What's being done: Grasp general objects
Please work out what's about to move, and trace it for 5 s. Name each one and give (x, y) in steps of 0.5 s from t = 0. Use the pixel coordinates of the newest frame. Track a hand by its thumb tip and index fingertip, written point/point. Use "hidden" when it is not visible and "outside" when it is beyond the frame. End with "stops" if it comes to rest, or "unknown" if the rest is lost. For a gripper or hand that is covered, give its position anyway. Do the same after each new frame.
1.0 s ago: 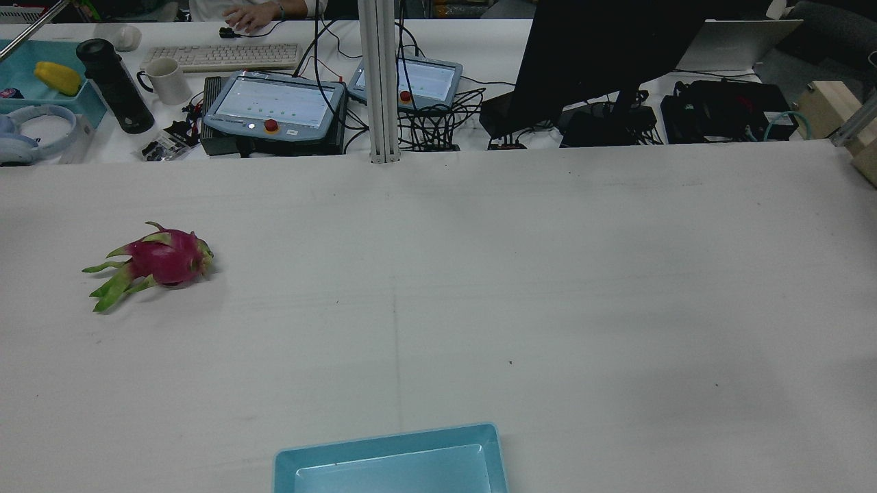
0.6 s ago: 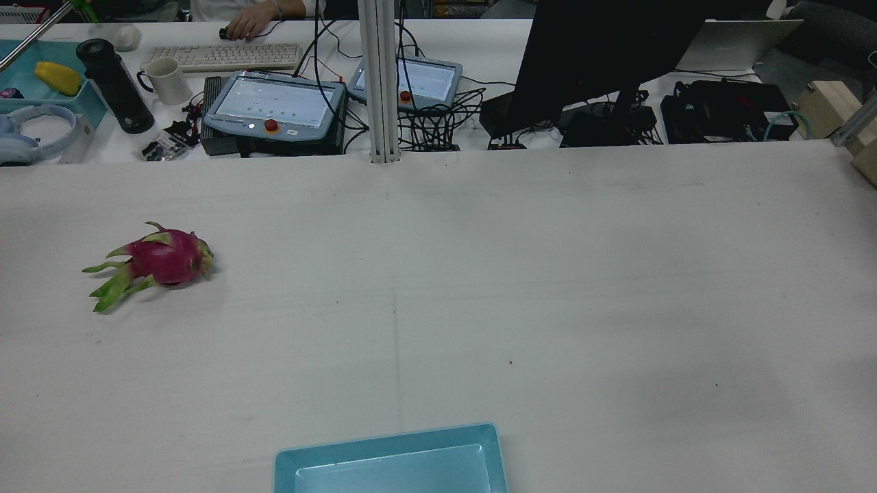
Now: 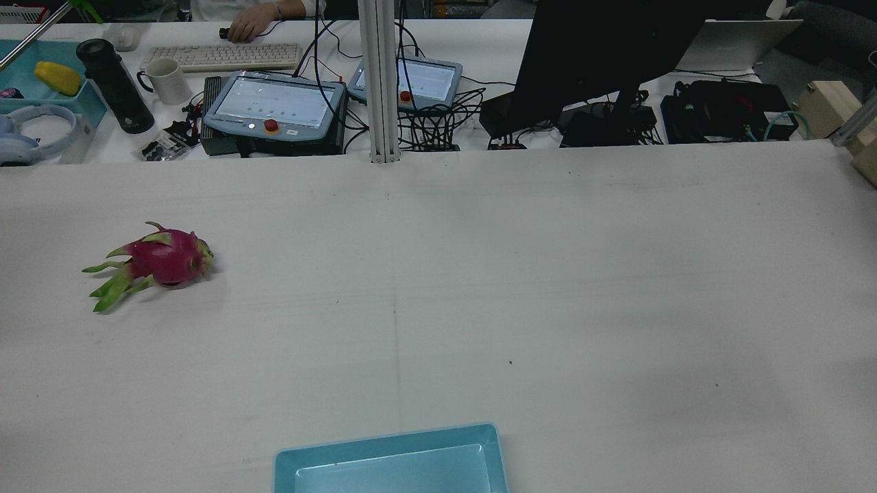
five-fingered robot hand: outside outside (97, 283)/(140, 153) (108, 281)/(154, 153) (130, 286)/(173, 168) (160, 295)/(193, 194) (169, 302)/(201, 206) (167, 304)/(195, 211) (172, 299)/(198, 208) (175, 296)/(198, 209) (173, 297)/(193, 218)
human hand on the left: outside (186, 15)/(176, 20) (153, 30)/(140, 35) (143, 36)/(129, 40) stops

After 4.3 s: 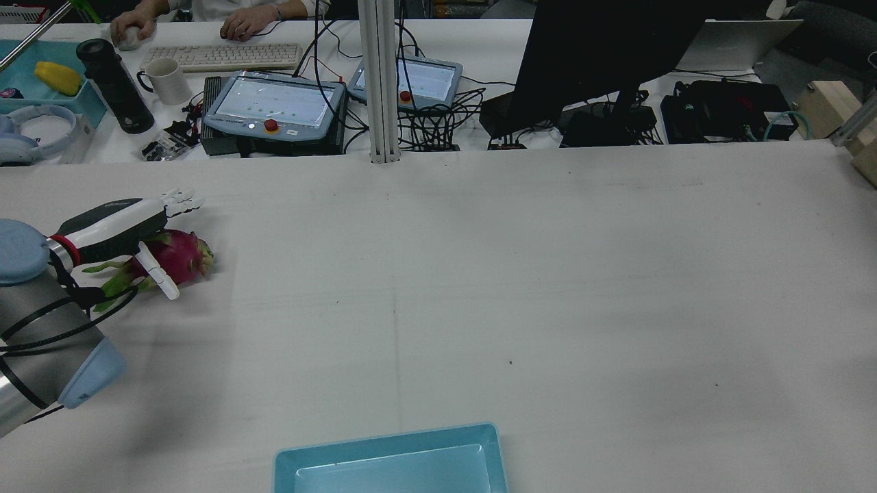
pink dragon fruit: (160, 262) (161, 262) (161, 262) (162, 262) (161, 263) (154, 259) (160, 237) (163, 204) (146, 192) (232, 268) (313, 366)
five-fingered robot hand: (175, 296)/(200, 205) (173, 297)/(195, 214) (172, 298)/(190, 223) (171, 298)/(187, 231) (178, 287)/(186, 233) (198, 261)/(180, 233) (206, 232)/(187, 209) (208, 198)/(200, 172) (185, 186)/(191, 161) (258, 269)/(285, 243) (340, 375)/(369, 345)
human hand on the left: (143, 37)/(121, 41) (143, 37)/(125, 41) (144, 37)/(128, 41) (144, 37)/(132, 41) (144, 37)/(132, 41) (145, 37)/(131, 42) (157, 34)/(138, 40) (226, 30)/(219, 38) stops
human hand on the right: (226, 25)/(221, 36) (228, 25)/(223, 36) (229, 26)/(225, 37) (230, 26)/(226, 37) (230, 26)/(226, 37) (230, 26)/(227, 37) (232, 26)/(230, 38) (232, 27)/(230, 38) (232, 24)/(236, 32) (302, 21)/(305, 29) (289, 12)/(290, 23)

